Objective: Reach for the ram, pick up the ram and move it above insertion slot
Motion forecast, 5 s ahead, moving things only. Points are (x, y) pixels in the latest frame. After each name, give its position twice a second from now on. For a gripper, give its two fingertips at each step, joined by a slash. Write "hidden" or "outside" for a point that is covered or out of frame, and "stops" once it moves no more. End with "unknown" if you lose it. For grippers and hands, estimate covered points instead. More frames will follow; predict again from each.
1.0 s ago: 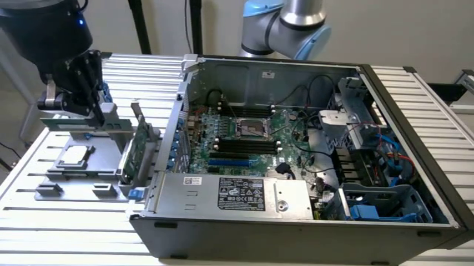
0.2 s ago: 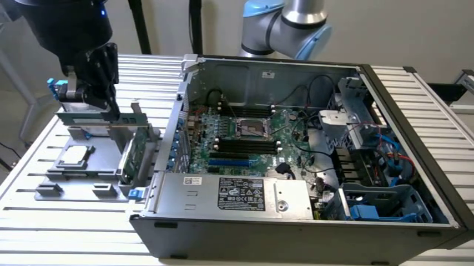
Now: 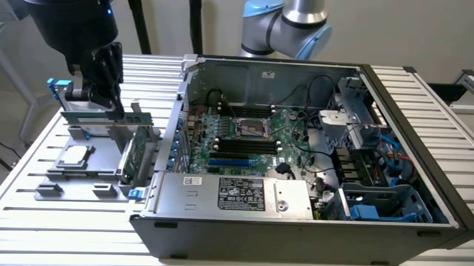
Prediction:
green RAM stick: (107, 118) (118, 116) (129, 114) (140, 112) (152, 110) (164, 109) (177, 108) (189, 105) (200, 101) (209, 98) (219, 94)
black robot gripper: (115, 120)/(118, 116) (126, 118)/(128, 114) (137, 115)/(139, 112) (148, 113)/(150, 109) (160, 112)/(162, 108) (173, 111)/(174, 107) (185, 109)/(187, 105) (198, 107)/(199, 103) (208, 103)/(209, 100) (218, 100)/(219, 96) (228, 96)/(228, 92)

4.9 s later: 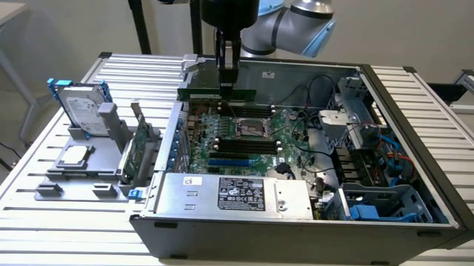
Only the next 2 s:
green RAM stick: (217, 95) (226, 92) (234, 91) (241, 90) (244, 88)
black robot gripper: (226, 97)/(227, 93) (235, 94)/(235, 90) (243, 92)/(243, 89) (250, 91)/(249, 88) (253, 89)/(253, 86)

